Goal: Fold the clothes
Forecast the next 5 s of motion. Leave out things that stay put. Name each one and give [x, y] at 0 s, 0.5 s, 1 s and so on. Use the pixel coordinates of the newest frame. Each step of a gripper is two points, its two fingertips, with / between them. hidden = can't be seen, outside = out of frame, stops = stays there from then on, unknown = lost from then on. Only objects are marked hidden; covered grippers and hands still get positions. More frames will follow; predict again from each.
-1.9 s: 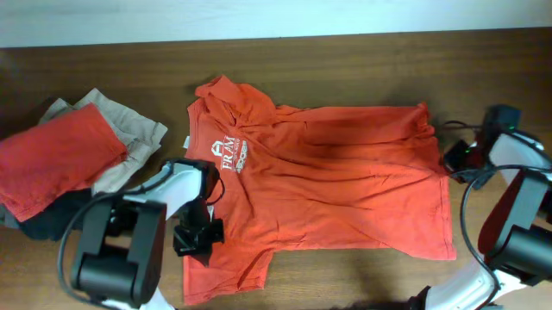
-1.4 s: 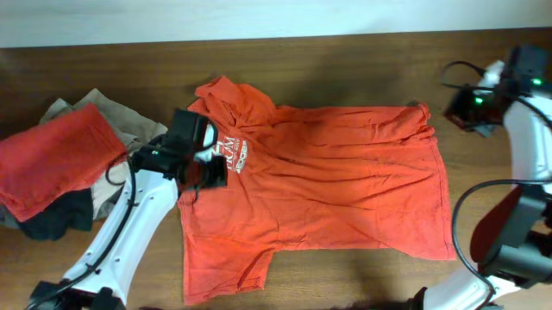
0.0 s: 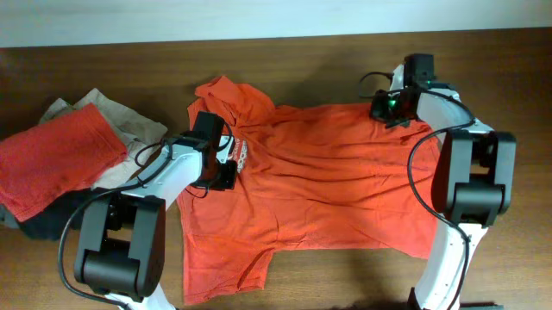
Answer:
orange-red T-shirt: [304, 184] [307, 179] [308, 177] [309, 177] [309, 177] [309, 176] [309, 174] [309, 176] stops
robot's left gripper: [224, 183]/[225, 183] [224, 184]/[224, 184] [222, 143]/[232, 145] [226, 117]/[244, 120] [232, 108]/[252, 112] [245, 113]/[246, 113] [243, 78]/[243, 78] [250, 98]/[250, 98] [261, 139]/[261, 139] [235, 132]/[258, 134] [211, 101]/[232, 105]
robot's right gripper: [371, 114]/[372, 114] [375, 85]/[375, 85] [392, 85]/[402, 92] [362, 113]/[381, 121] [356, 121]/[376, 128] [360, 123]/[380, 129] stops

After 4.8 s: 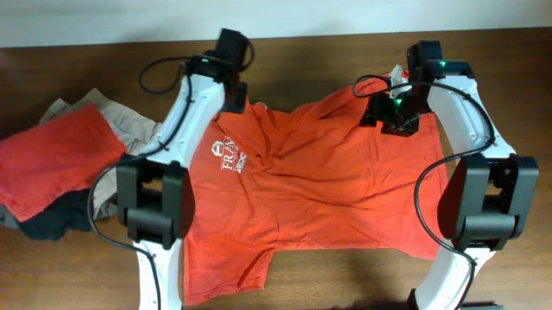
robot's left gripper: [212, 101]/[235, 103] [225, 110]/[231, 112] [215, 113]/[222, 115] [208, 113]/[225, 116] [213, 121]/[213, 121] [206, 122]/[206, 122] [205, 100]/[216, 102] [201, 103]/[222, 107] [207, 116]/[215, 117] [208, 123]/[208, 123] [202, 108]/[209, 109]

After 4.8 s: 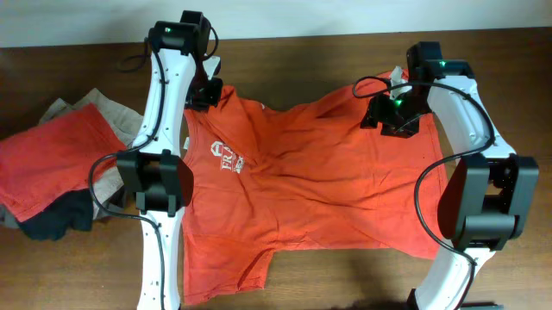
robot's left gripper: [203, 110]/[207, 111] [197, 102]/[215, 105] [209, 114]/[217, 115] [209, 117]/[216, 118] [208, 114]/[217, 115] [212, 115]/[214, 115] [207, 105]/[215, 106] [200, 104]/[218, 107] [209, 114]/[214, 115] [208, 109]/[212, 109] [203, 107]/[218, 109]

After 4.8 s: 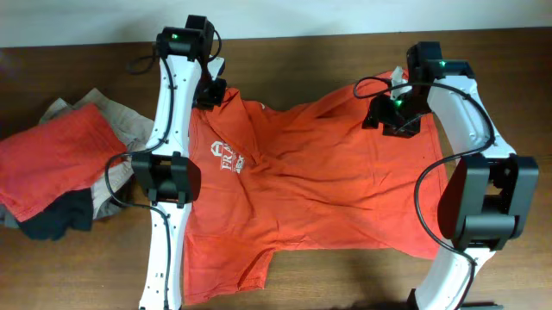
robot's left gripper: [207, 108]/[213, 109] [205, 107]/[214, 108] [208, 108]/[215, 109] [213, 112]/[213, 112] [223, 88]/[223, 88] [239, 102]/[239, 102] [228, 105]/[228, 105] [211, 157]/[213, 157] [190, 130]/[201, 131] [216, 104]/[223, 105] [215, 121]/[218, 122]
robot's right gripper: [363, 127]/[382, 133] [363, 127]/[382, 133] [363, 127]/[382, 133] [363, 127]/[382, 133] [363, 128]/[383, 134] [364, 129]/[384, 135] [365, 130]/[384, 136] [365, 130]/[384, 136] [364, 128]/[385, 134] [362, 124]/[381, 127] [391, 92]/[402, 96]

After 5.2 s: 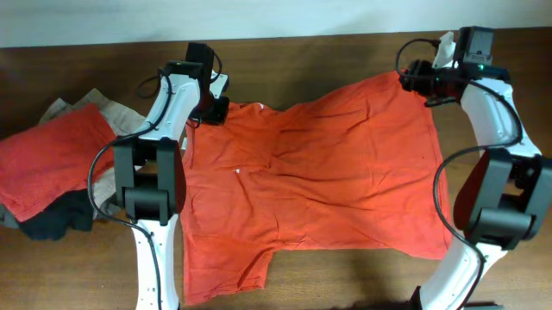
robot's right gripper: [400, 78]/[419, 85] [401, 76]/[421, 82] [401, 82]/[420, 88] [406, 80]/[406, 80] [430, 79]/[431, 80] [424, 116]/[426, 118] [440, 144]/[452, 153] [420, 130]/[437, 139] [373, 122]/[391, 116] [378, 130]/[387, 126] [380, 147]/[383, 146]

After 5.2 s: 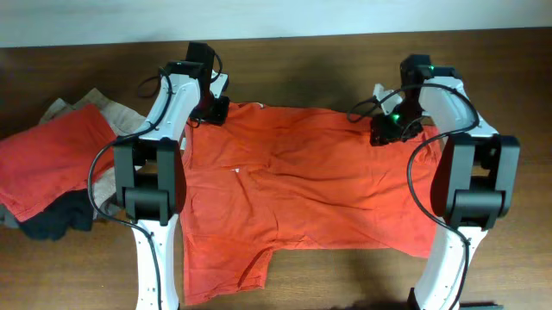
robot's left gripper: [210, 119]/[222, 121] [210, 119]/[222, 121] [209, 119]/[222, 121] [209, 119]/[222, 121] [209, 120]/[222, 122] [199, 113]/[215, 115] [215, 102]/[236, 105] [245, 136]/[263, 141] [245, 137]/[263, 143] [245, 137]/[263, 142] [239, 136]/[257, 141]
robot's right gripper: [371, 145]/[386, 141] [367, 135]/[381, 128] [367, 125]/[383, 115] [368, 131]/[382, 122] [375, 129]/[376, 129] [366, 136]/[372, 133] [404, 133]/[429, 143] [420, 129]/[439, 141] [421, 137]/[433, 145] [425, 145]/[425, 145] [450, 146]/[450, 146]

